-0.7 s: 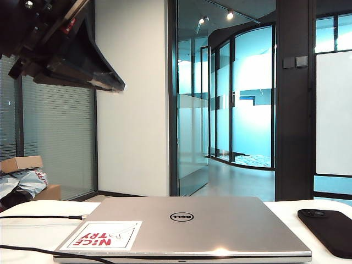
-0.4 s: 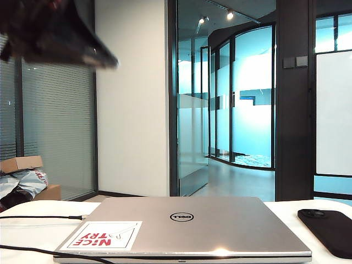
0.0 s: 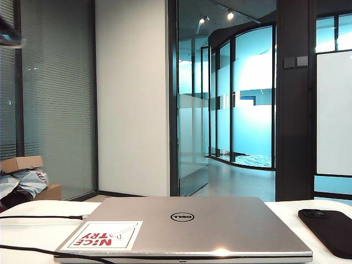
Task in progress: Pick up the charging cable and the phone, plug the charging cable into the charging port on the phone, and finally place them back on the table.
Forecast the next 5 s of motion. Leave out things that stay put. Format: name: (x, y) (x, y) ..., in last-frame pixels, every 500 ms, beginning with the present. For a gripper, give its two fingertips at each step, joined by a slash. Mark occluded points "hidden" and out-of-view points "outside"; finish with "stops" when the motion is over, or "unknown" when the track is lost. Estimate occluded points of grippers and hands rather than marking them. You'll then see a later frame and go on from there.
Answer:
robot's left gripper: (23, 40)/(25, 40) outside outside outside stops

